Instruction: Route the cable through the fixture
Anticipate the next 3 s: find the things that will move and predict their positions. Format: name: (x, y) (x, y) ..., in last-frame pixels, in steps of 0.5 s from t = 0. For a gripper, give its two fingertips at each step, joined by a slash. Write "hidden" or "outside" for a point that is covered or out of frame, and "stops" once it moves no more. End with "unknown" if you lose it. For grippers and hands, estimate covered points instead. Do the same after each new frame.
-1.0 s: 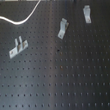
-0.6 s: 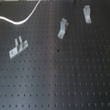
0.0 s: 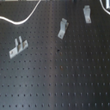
white cable: (36, 15) (38, 15) (41, 15) (48, 13) (53, 12) (54, 12) (55, 13)
robot gripper: outside outside (84, 1)/(84, 0) (85, 4)/(85, 2) (85, 8)/(85, 5) (83, 11)/(83, 8) (82, 12)/(82, 9)

